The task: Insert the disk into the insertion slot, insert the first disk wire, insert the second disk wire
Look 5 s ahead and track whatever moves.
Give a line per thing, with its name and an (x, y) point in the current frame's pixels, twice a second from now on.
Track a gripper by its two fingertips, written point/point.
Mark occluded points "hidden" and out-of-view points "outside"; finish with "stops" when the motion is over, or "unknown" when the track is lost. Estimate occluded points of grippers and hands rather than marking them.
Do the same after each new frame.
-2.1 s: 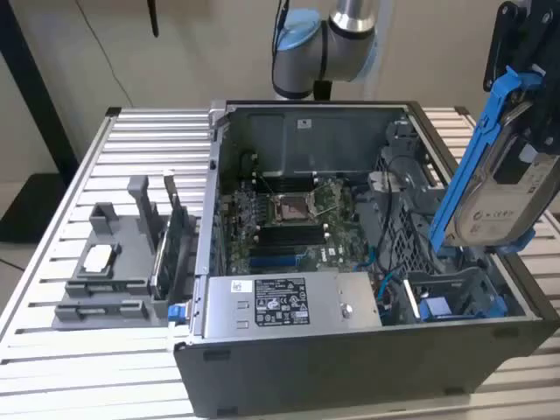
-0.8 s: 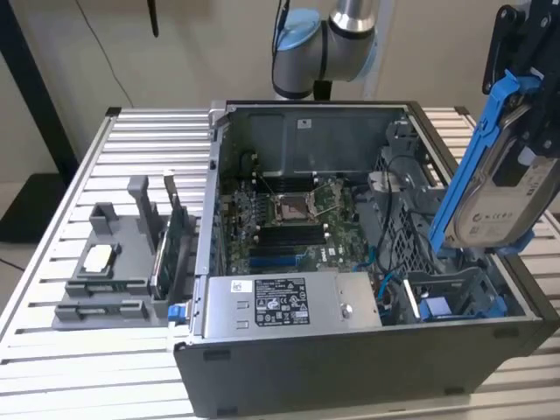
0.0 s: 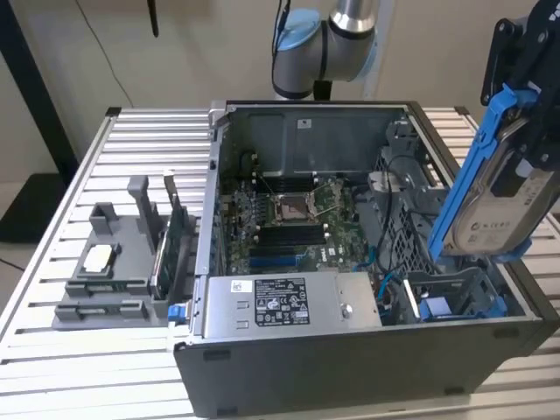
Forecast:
hard disk in blue caddy: (502, 183) (502, 187) (501, 191) (500, 195) (500, 196) (499, 197) (499, 198) (498, 199) (496, 203) (494, 208) (491, 213)
black two-finger gripper: (504, 193)/(496, 181) (503, 197)/(495, 185) (502, 201)/(494, 189) (501, 205)/(493, 193) (501, 207)/(493, 194) (500, 208)/(492, 196) (500, 208)/(492, 196) (499, 210)/(491, 197) (497, 213)/(489, 201) (493, 218)/(486, 206) (490, 223)/(483, 211)

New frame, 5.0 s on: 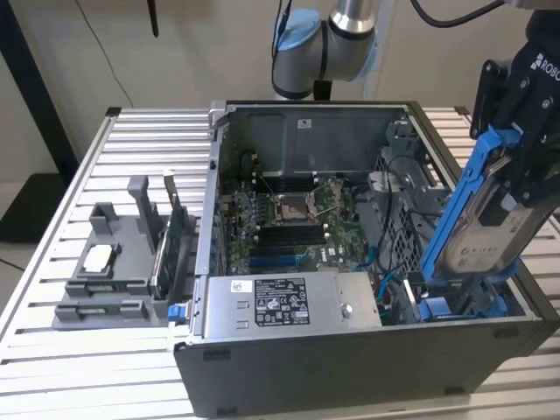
hard disk in blue caddy: (491, 213) (490, 215) (490, 216) (490, 217) (489, 218) (487, 221) (484, 225) (481, 229) (478, 233) (476, 235) (473, 239)
black two-finger gripper: (490, 223)/(483, 211) (489, 224)/(482, 212) (489, 225)/(482, 213) (488, 227)/(481, 214) (488, 228)/(481, 216) (485, 231)/(478, 218) (482, 235)/(475, 222) (479, 238)/(472, 226) (476, 242)/(469, 229) (474, 244)/(467, 231) (472, 247)/(465, 234)

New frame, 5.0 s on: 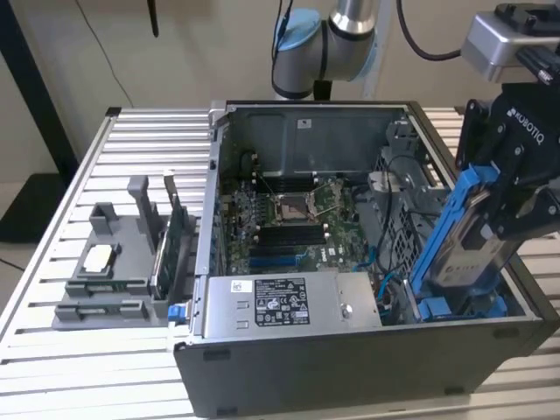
hard disk in blue caddy: (473, 239) (471, 244) (468, 248) (466, 252) (458, 268) (449, 295) stops
black two-finger gripper: (472, 247)/(465, 234) (468, 252)/(461, 239) (466, 256)/(459, 244) (464, 259)/(457, 246) (464, 263)/(451, 241) (468, 267)/(447, 232) (469, 262)/(448, 230) (468, 256)/(449, 229) (464, 253)/(450, 228) (462, 248)/(450, 225) (459, 238)/(448, 209)

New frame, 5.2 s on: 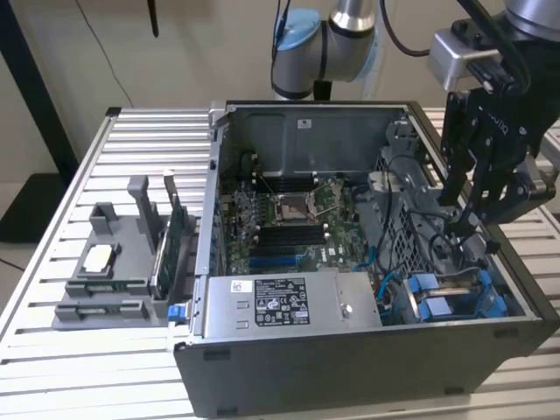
black two-finger gripper: (458, 234)/(447, 203) (457, 234)/(447, 206) (457, 235)/(447, 209) (456, 236)/(447, 212) (456, 236)/(447, 215) (455, 235)/(448, 217) (455, 233)/(449, 219) (454, 232)/(450, 221) stops

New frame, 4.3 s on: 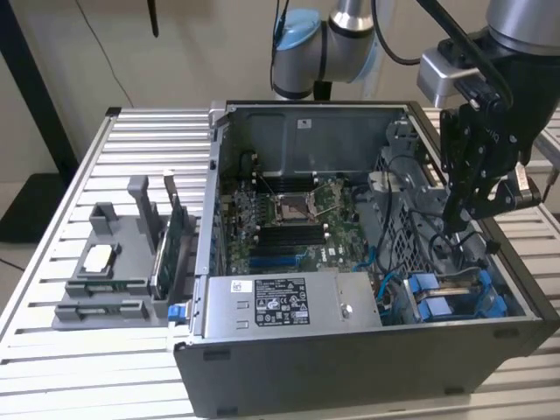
black two-finger gripper: (453, 231)/(451, 224) (453, 231)/(451, 224) (454, 232)/(451, 225) (456, 233)/(453, 226) (457, 235)/(455, 228) (459, 236)/(456, 229) (460, 238)/(458, 231) (462, 239)/(459, 232) stops

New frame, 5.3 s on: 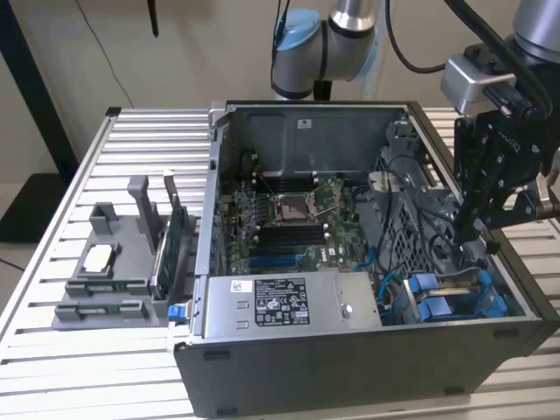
black disk cable: (432, 222) (434, 223) (436, 225) (437, 226) (440, 229) (443, 235) stops
black two-finger gripper: (465, 241)/(462, 234) (466, 245)/(463, 238) (468, 249)/(465, 242) (470, 252)/(466, 245) (472, 260)/(469, 253) (476, 273)/(473, 265) (478, 278)/(474, 270) stops

